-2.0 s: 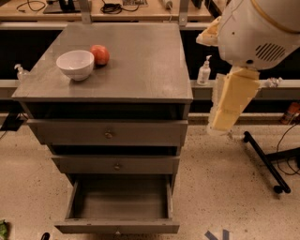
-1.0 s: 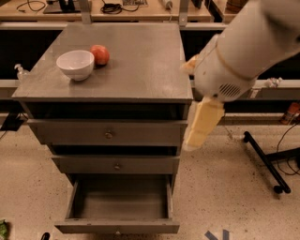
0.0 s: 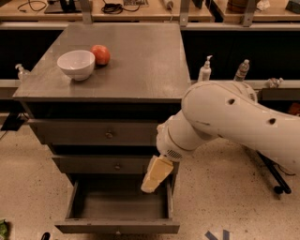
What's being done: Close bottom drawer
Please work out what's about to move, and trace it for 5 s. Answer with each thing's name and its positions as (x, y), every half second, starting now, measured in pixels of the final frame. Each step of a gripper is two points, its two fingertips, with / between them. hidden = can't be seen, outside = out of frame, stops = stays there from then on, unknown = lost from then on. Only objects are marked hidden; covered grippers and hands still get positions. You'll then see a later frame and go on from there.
robot gripper with yellow fingers: (147, 191)/(144, 188) (143, 209)/(140, 206) outside outside outside outside outside outside outside (116, 238)/(115, 237) outside

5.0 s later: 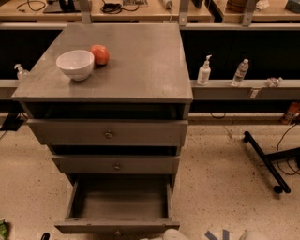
robot gripper with yellow fingers: outside outside outside (126, 238)/(126, 236) (126, 232)/(126, 230) (126, 232)/(126, 230) (125, 233)/(125, 231) stops

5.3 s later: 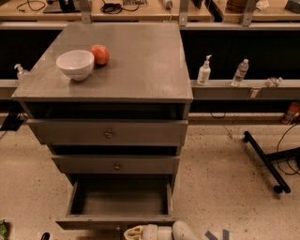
grey drawer with knob: (120, 201) (121, 191) (121, 187) (121, 187) (121, 187) (122, 182) (122, 178) (123, 176) (123, 174) stops
robot gripper with yellow fingers: (124, 235)/(124, 233) (127, 220)/(127, 217) (126, 216)/(126, 214) (123, 219)/(123, 217) (121, 220)/(121, 217) (124, 209)/(124, 207) (126, 203)/(126, 200) (129, 198)/(129, 196) (132, 195)/(132, 192) (133, 193)/(133, 191) (133, 198)/(133, 195)

